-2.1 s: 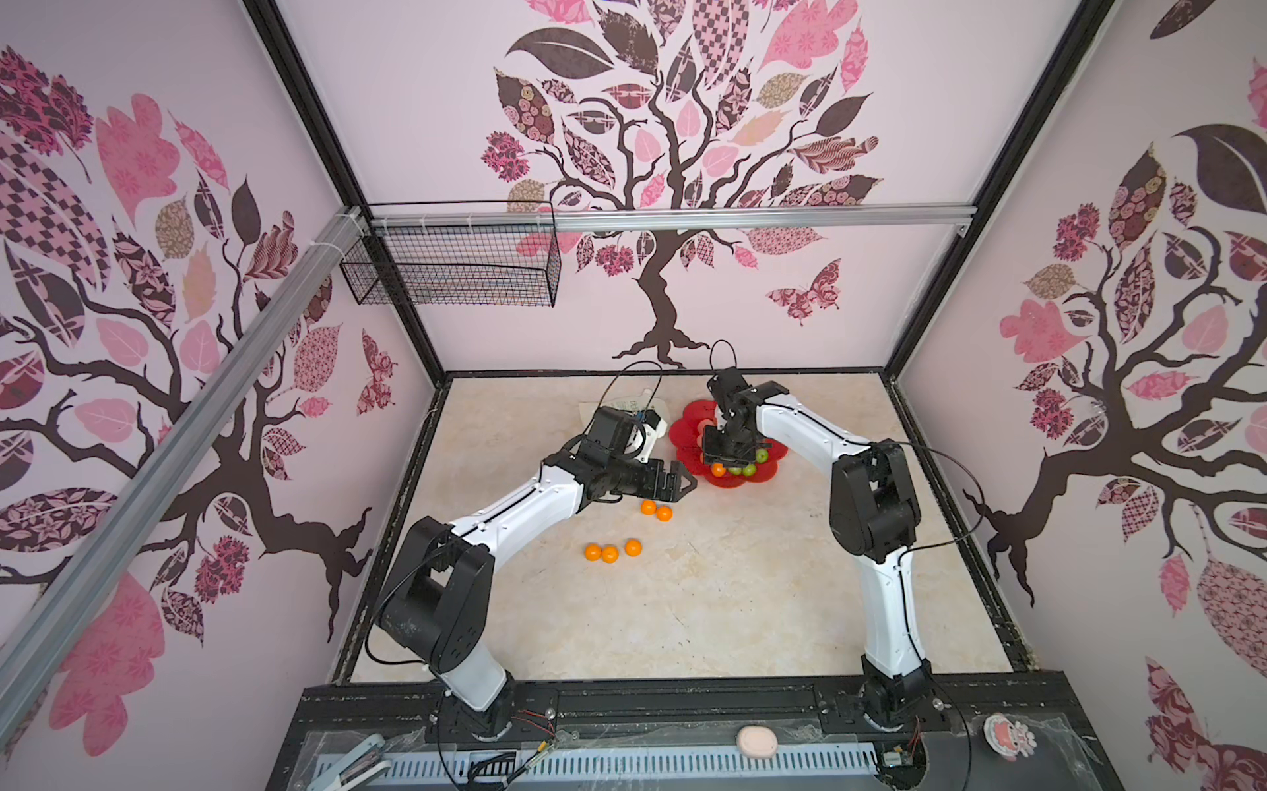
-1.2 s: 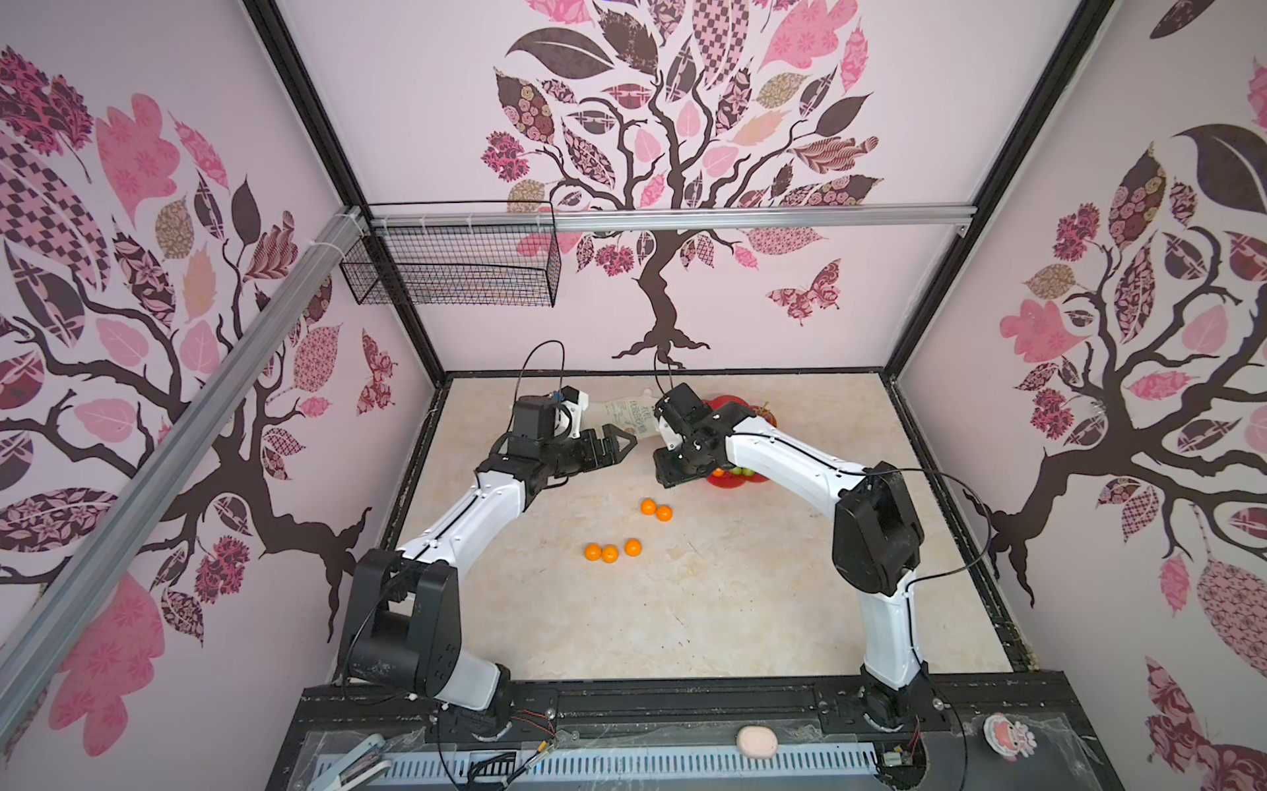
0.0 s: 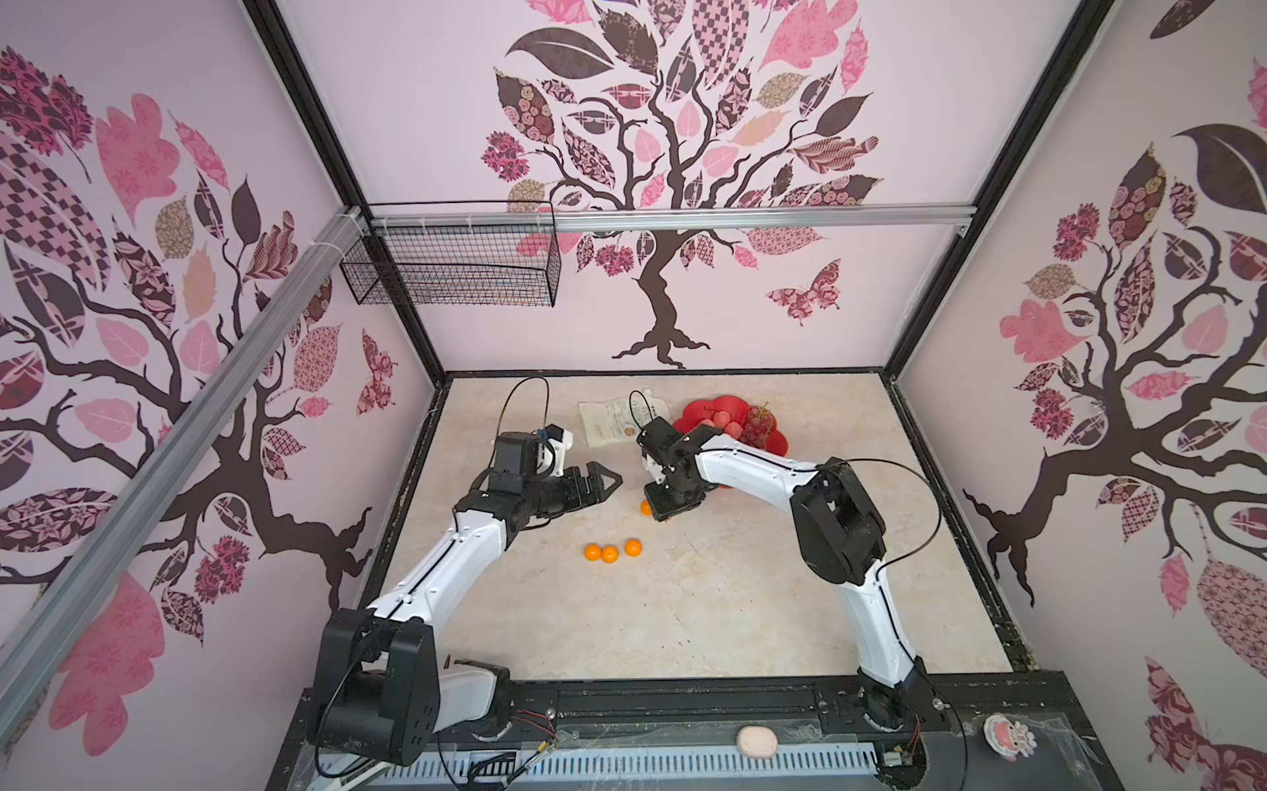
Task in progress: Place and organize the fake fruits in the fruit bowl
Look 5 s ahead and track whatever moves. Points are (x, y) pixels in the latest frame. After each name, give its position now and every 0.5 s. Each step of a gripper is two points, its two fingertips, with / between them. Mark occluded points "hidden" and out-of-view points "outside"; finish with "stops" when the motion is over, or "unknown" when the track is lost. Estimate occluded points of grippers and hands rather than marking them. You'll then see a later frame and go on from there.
robot's left gripper: (586, 493)/(621, 481) (586, 493)/(620, 480) (586, 490)/(620, 478) (589, 481)/(622, 471) (615, 481)/(649, 476) (626, 461)/(660, 454) (630, 465)/(663, 457) (633, 464)/(665, 457) (634, 462)/(666, 456) (626, 462)/(661, 456) (602, 492)/(641, 484)
robot's right gripper: (654, 518)/(673, 511) (655, 519)/(673, 512) (658, 519)/(672, 514) (659, 520)/(672, 515) (668, 494)/(681, 490) (690, 473)/(703, 471) (688, 448)/(701, 448) (685, 457)/(698, 456) (684, 461)/(699, 460) (684, 457)/(703, 455) (676, 474)/(696, 470)

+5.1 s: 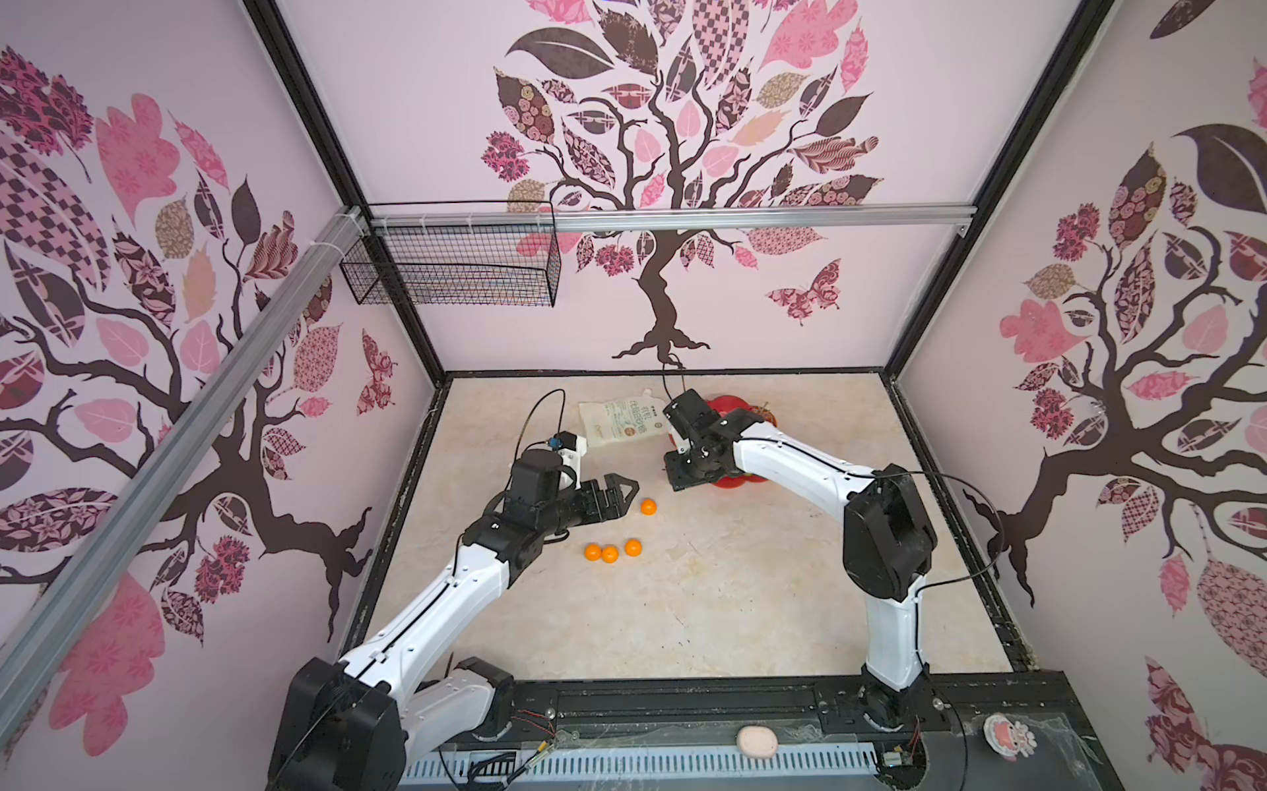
robot's left gripper: (599, 495)/(638, 487) (577, 516)/(615, 500) (576, 516)/(613, 500) (577, 519)/(614, 502) (578, 518)/(614, 501) (578, 517)/(615, 501) (581, 521)/(618, 505) (606, 510)/(643, 498) (625, 494)/(662, 481) (644, 492)/(681, 482) (645, 495)/(682, 484)
robot's right gripper: (671, 480)/(691, 475) (647, 497)/(667, 491) (639, 506)/(658, 501) (635, 508)/(654, 503) (635, 510)/(654, 505) (638, 511)/(654, 507) (637, 507)/(653, 503) (655, 475)/(670, 472) (685, 469)/(700, 468) (697, 467)/(712, 466) (699, 464)/(714, 463)

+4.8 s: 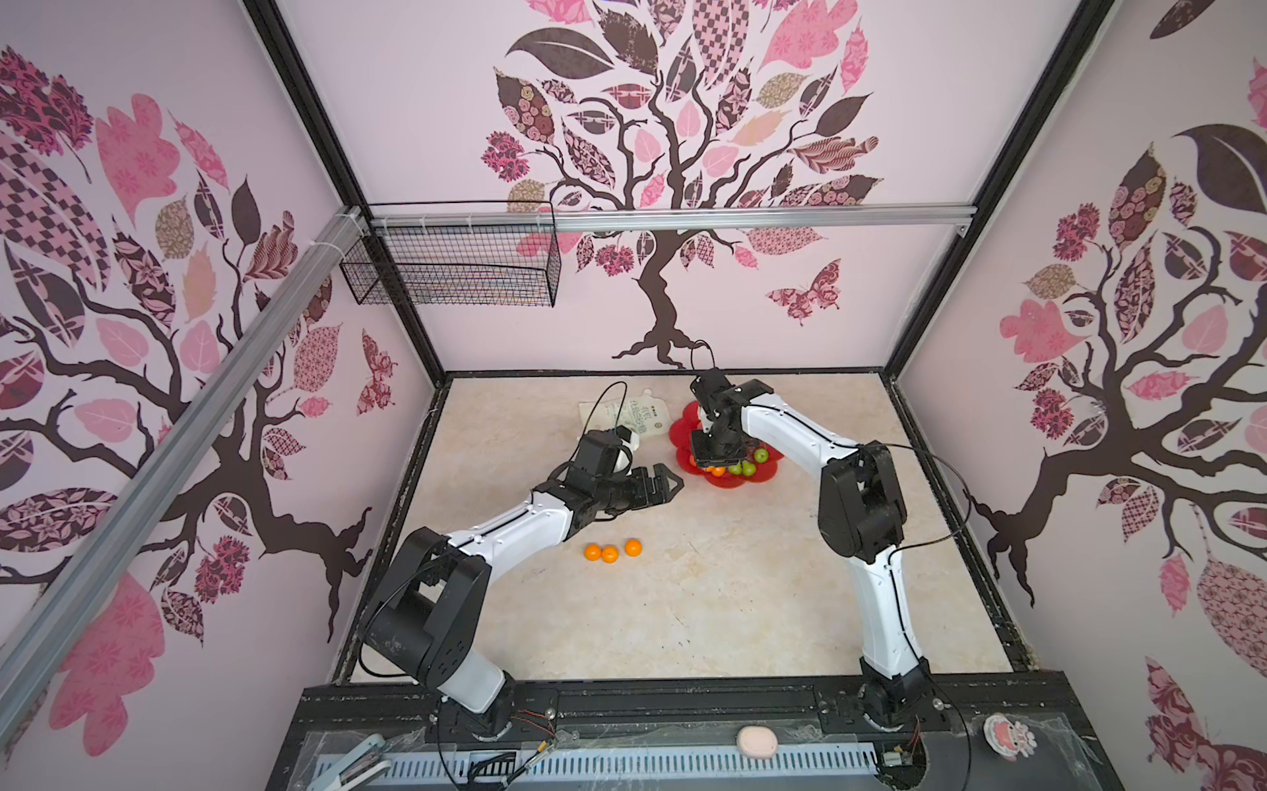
robot's left gripper: (645, 494)/(682, 483) (646, 496)/(682, 485) (646, 496)/(683, 485) (640, 495)/(678, 485) (605, 503)/(647, 493) (563, 533)/(603, 513) stops
robot's right gripper: (699, 465)/(714, 464) (698, 464)/(714, 463) (698, 464)/(715, 464) (696, 460)/(714, 459) (670, 485)/(689, 481) (635, 533)/(654, 527) (627, 545)/(646, 541) (621, 543)/(641, 540) (619, 548)/(641, 544) stops

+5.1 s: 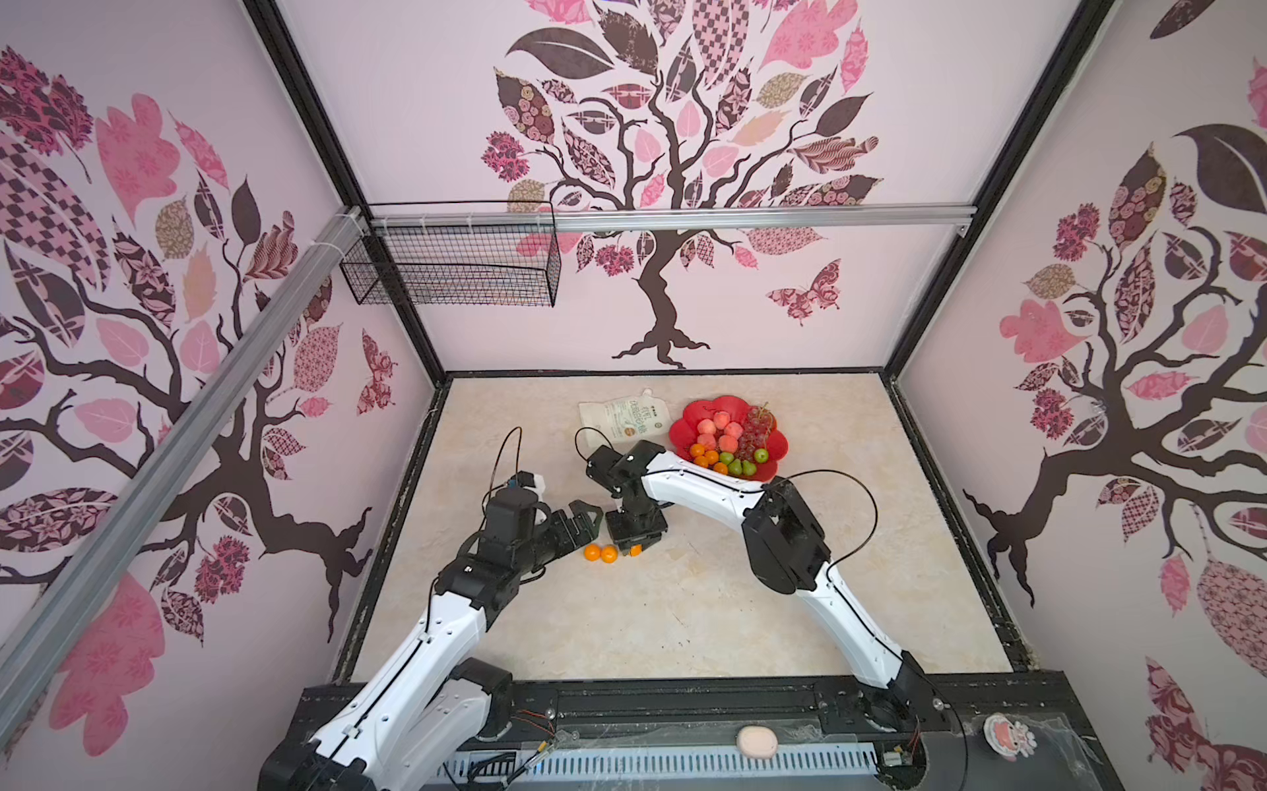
small orange: (633, 548) (641, 529) (678, 498) (714, 461) (719, 438) (708, 446) (700, 450) (693, 454) (693, 459) (693, 459) hidden
robot's left gripper: (563, 533)/(602, 513) (567, 526)/(606, 509) (601, 495)/(641, 483) (626, 469)/(665, 459) (643, 450)/(680, 439) (647, 448)/(684, 440) (643, 449)/(679, 440) (644, 449)/(680, 441) (642, 450)/(678, 442) (610, 474)/(650, 466) (569, 525)/(609, 508)
robot's right gripper: (624, 554)/(641, 550) (630, 534)/(646, 531) (669, 499)/(684, 499) (702, 465)/(717, 467) (704, 435)/(718, 438) (697, 446)/(710, 449) (687, 448)/(701, 452) (683, 451)/(697, 456) (684, 452)/(700, 456) (671, 451)/(690, 452) (643, 519)/(662, 516)

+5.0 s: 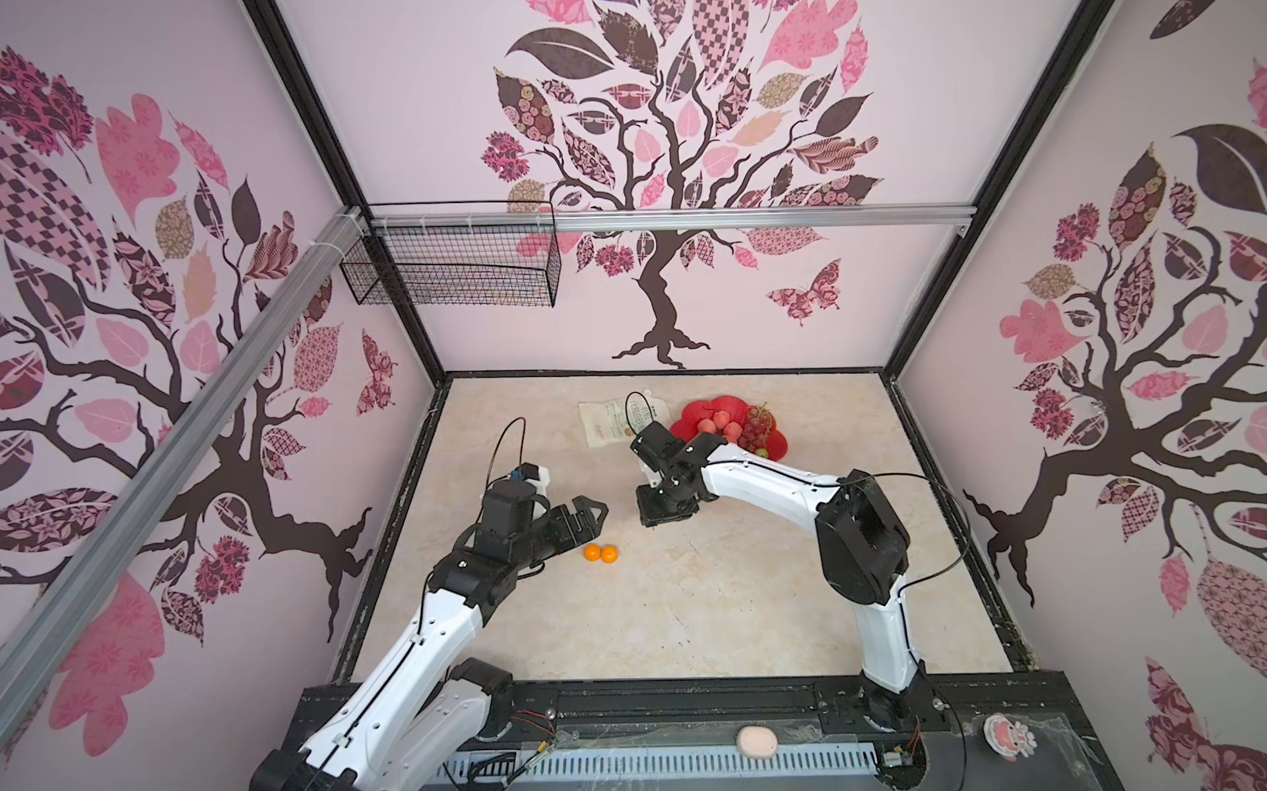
small orange: (610, 554) (610, 554) (610, 554) (610, 554) (610, 554) (612, 554) (614, 553) (628, 540) (673, 496) (717, 474) (732, 468)
robot's left gripper: (567, 528)/(606, 510) (540, 542)/(574, 514) (538, 544)/(570, 515) (539, 545)/(571, 516) (539, 546)/(570, 516) (539, 547)/(570, 517) (539, 546)/(571, 517) (554, 535)/(587, 511) (599, 500)/(634, 484) (653, 483)/(690, 474) (666, 489)/(704, 481)
robot's right gripper: (641, 522)/(661, 519) (608, 536)/(628, 530) (605, 556)/(624, 549) (597, 552)/(616, 545) (599, 555)/(619, 548) (601, 560)/(620, 553) (602, 560)/(619, 553) (616, 543)/(632, 539) (664, 495)/(680, 495) (710, 474)/(725, 475) (714, 458)/(730, 460)

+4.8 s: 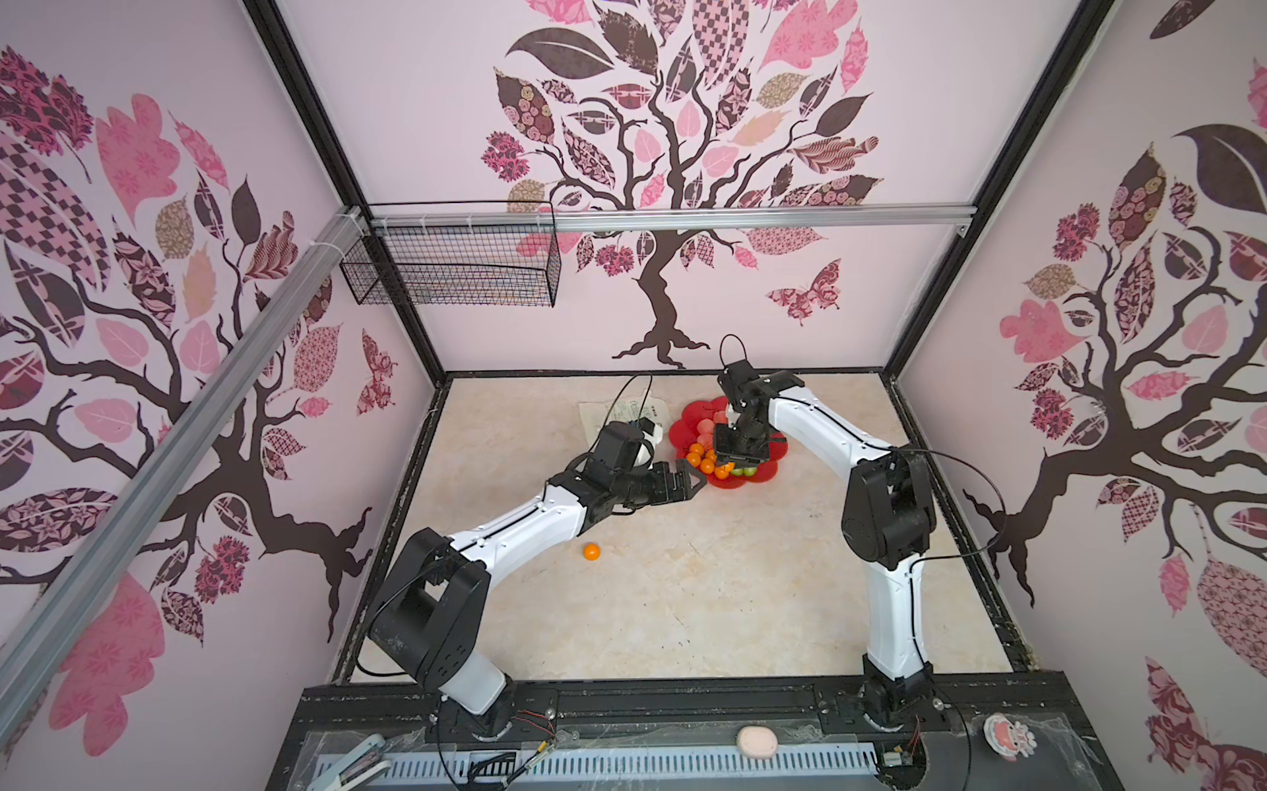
robot's left gripper: (666, 488)/(704, 480) (666, 489)/(704, 481) (666, 489)/(704, 481) (651, 476)/(691, 469) (590, 494)/(631, 481) (534, 520)/(567, 491) stops
robot's right gripper: (717, 464)/(732, 467) (712, 466)/(728, 468) (710, 467)/(727, 469) (711, 464)/(730, 466) (661, 486)/(681, 485) (600, 521)/(620, 517) (584, 544)/(604, 538) (580, 555)/(600, 548) stops

